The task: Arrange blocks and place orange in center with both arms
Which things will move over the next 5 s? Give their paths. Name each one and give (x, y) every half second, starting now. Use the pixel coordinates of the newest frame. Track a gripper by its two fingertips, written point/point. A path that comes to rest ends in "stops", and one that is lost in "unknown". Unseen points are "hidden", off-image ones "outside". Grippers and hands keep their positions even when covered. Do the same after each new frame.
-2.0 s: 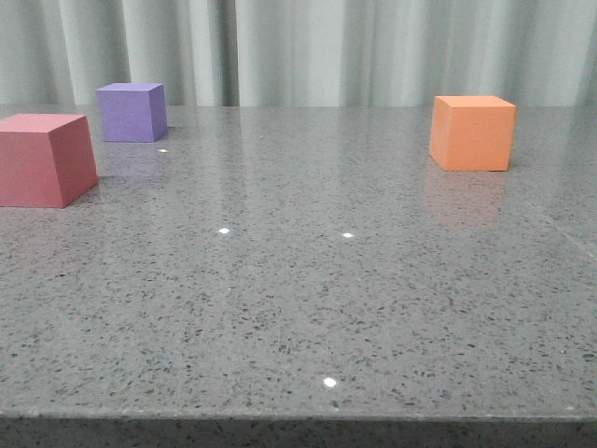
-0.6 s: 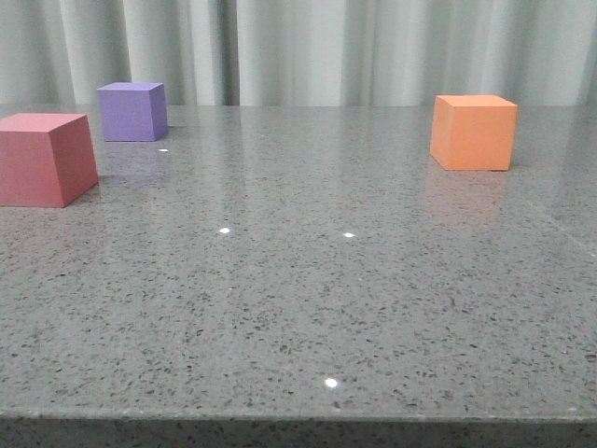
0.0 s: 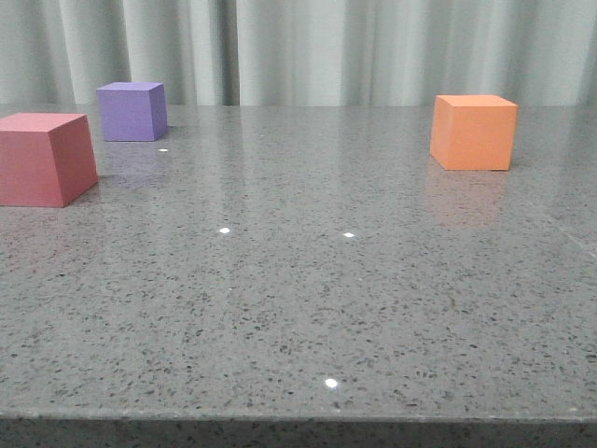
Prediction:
orange cube: (473, 132) (473, 132) (473, 132) (473, 132) (473, 132) (423, 83) (307, 83) (255, 101) (245, 116) (236, 131) (236, 131)
robot's right gripper: outside outside (491, 27)/(559, 32) (462, 75)/(523, 76) (451, 121)/(505, 121) (416, 69)/(468, 71) (284, 61)/(336, 64) (217, 103)/(268, 104) (216, 119)/(268, 121) (219, 126)/(280, 126) outside

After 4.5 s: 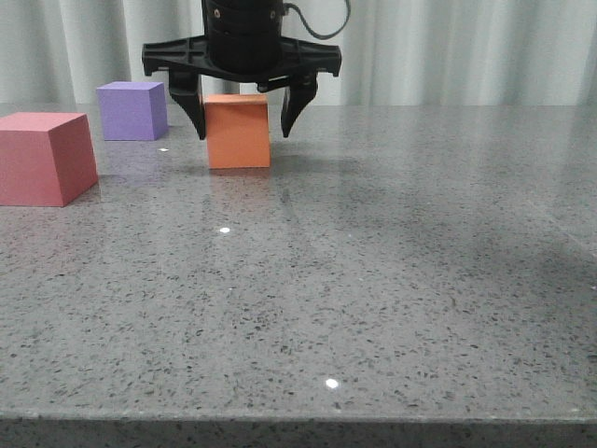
robot's right gripper: (219, 126)/(280, 126) outside outside outside outside outside outside outside stops

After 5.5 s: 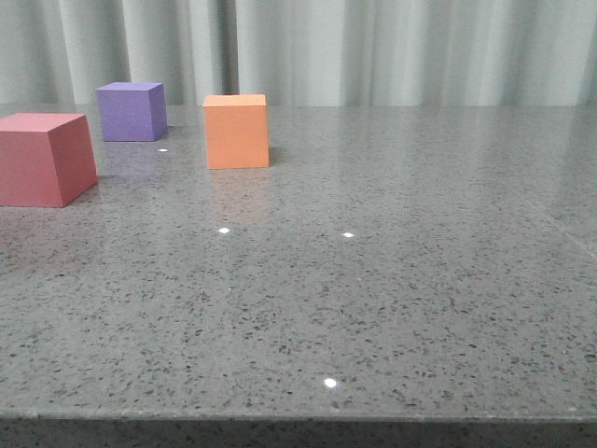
orange cube: (236, 131) (236, 131) (236, 131) (236, 131) (236, 131) (236, 131) (235, 131) (231, 122) (182, 31) (102, 49) (93, 85)
robot's left gripper: outside outside outside (188, 0)/outside (199, 32)/(269, 15) (205, 90)/(272, 80) (210, 106)/(266, 100) (211, 104)/(257, 100) outside (64, 12)/(116, 11) (61, 46)/(110, 44)

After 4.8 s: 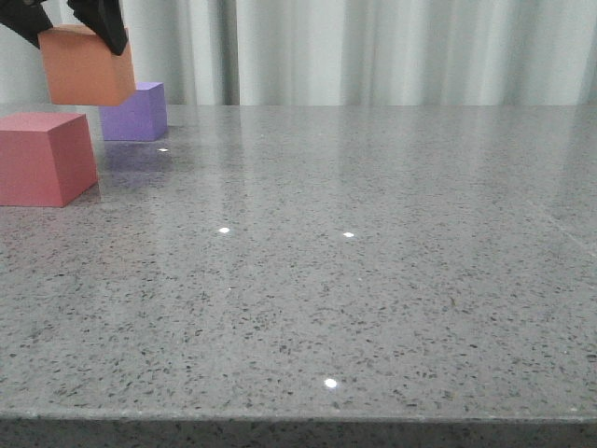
orange cube: (88, 65) (100, 116) (100, 118) (98, 123) (96, 128) stops
robot's left gripper: (57, 35)/(107, 33) (74, 86)/(121, 85) (74, 88)/(121, 88) (73, 102)/(119, 102) (63, 106)/(129, 107) outside outside outside outside outside outside

